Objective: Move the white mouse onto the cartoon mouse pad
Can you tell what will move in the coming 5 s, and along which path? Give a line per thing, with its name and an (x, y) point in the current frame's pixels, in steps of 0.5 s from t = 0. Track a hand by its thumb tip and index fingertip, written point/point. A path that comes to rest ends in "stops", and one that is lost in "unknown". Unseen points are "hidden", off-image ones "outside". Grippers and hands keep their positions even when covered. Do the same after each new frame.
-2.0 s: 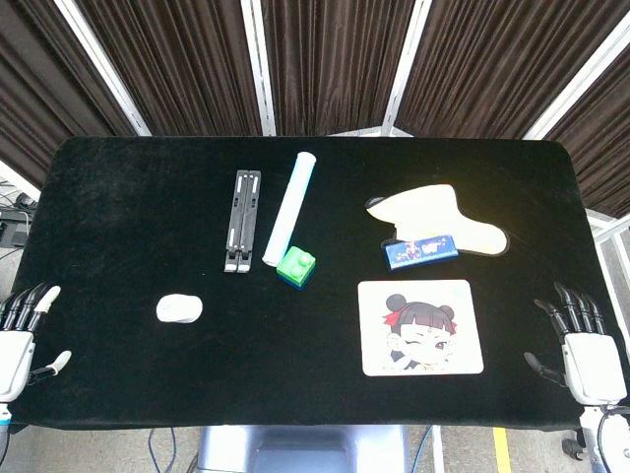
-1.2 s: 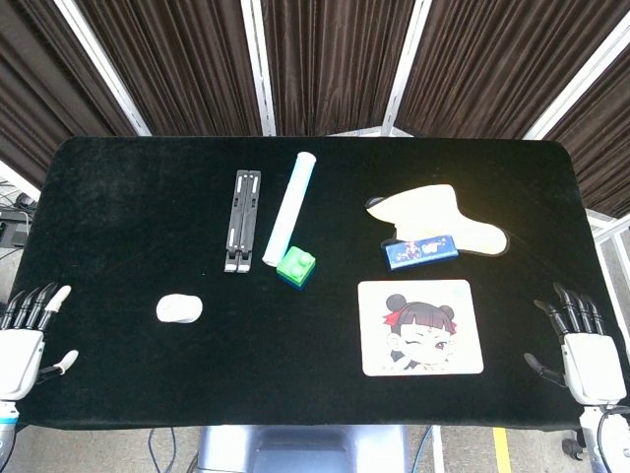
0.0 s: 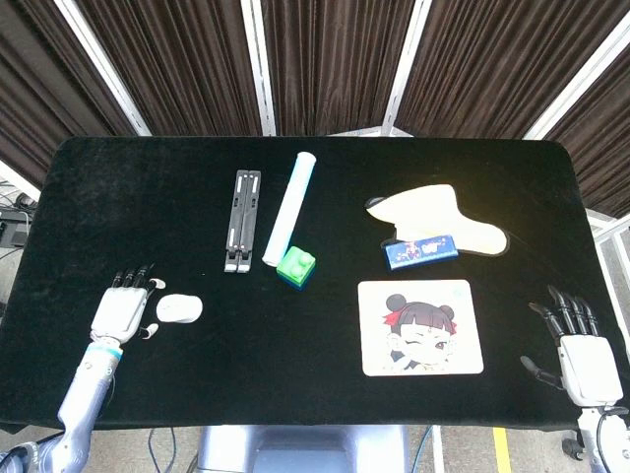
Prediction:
white computer mouse: (179, 308) (179, 308) (183, 311) (212, 307) (263, 309) (308, 317) (326, 324) (332, 325) stops
left robot hand: (156, 325)/(164, 286) (172, 324)/(181, 286) (180, 326)/(188, 293) (208, 322)/(218, 291) (256, 323)/(272, 292) (297, 330)/(322, 301) (314, 337)/(344, 304) (319, 339)/(356, 296) (296, 323)/(331, 270) (193, 321)/(214, 259) (124, 343)/(130, 276)
right robot hand: (522, 357)/(530, 305) (521, 358)/(529, 305) (521, 358)/(529, 305) (523, 357)/(532, 304) (532, 351)/(544, 298) (537, 347)/(552, 294) (541, 345)/(557, 292) (542, 344)/(560, 291) (541, 346)/(557, 293) (532, 351)/(544, 298) (516, 353)/(527, 298)

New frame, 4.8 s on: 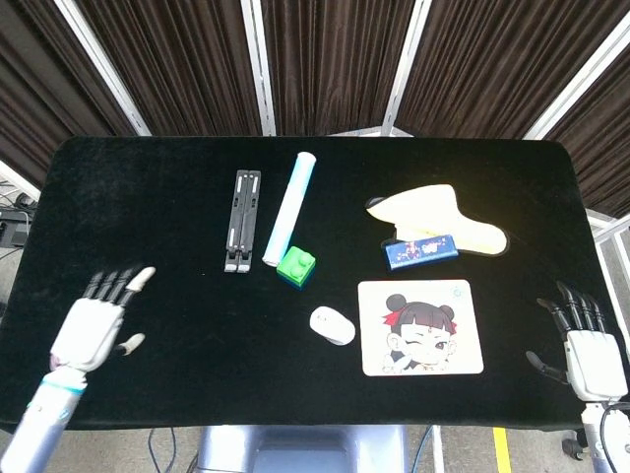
white computer mouse: (333, 325) (333, 325) (333, 325) (333, 325) (333, 325) (333, 325) (333, 325) (331, 323) (329, 321) (338, 314) (355, 306)
left robot hand: (143, 335)/(154, 269) (103, 352)/(104, 284) (82, 360)/(77, 292) (72, 360)/(64, 291) (64, 361)/(55, 292) (60, 362)/(51, 293) (58, 363)/(49, 293) (57, 363)/(49, 293) (59, 363)/(51, 293) stops
right robot hand: (527, 353)/(537, 300) (504, 354)/(515, 296) (449, 352)/(455, 286) (383, 348)/(387, 280) (350, 347)/(355, 286) (334, 346)/(340, 292) (331, 343)/(340, 291) (333, 341)/(342, 298) (332, 338)/(340, 303) (341, 332)/(349, 299) (357, 325)/(367, 293)

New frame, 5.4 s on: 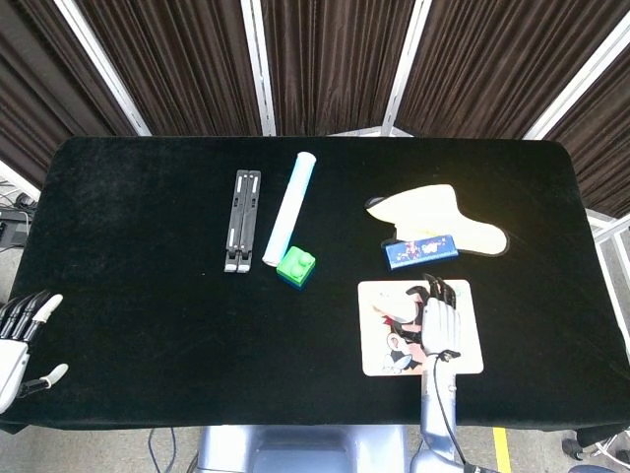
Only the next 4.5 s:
white computer mouse: (396, 305) (408, 315) (415, 318) (418, 319) (418, 319) (418, 317) (420, 315) (424, 311) (428, 309) (429, 308)
right robot hand: (392, 324)/(408, 292) (407, 335)/(420, 304) (415, 338)/(428, 305) (417, 340)/(436, 298) (399, 329)/(414, 287) (399, 322)/(416, 277) (401, 317)/(418, 272) (405, 309)/(423, 264) (403, 309)/(421, 262) (410, 316)/(420, 264)

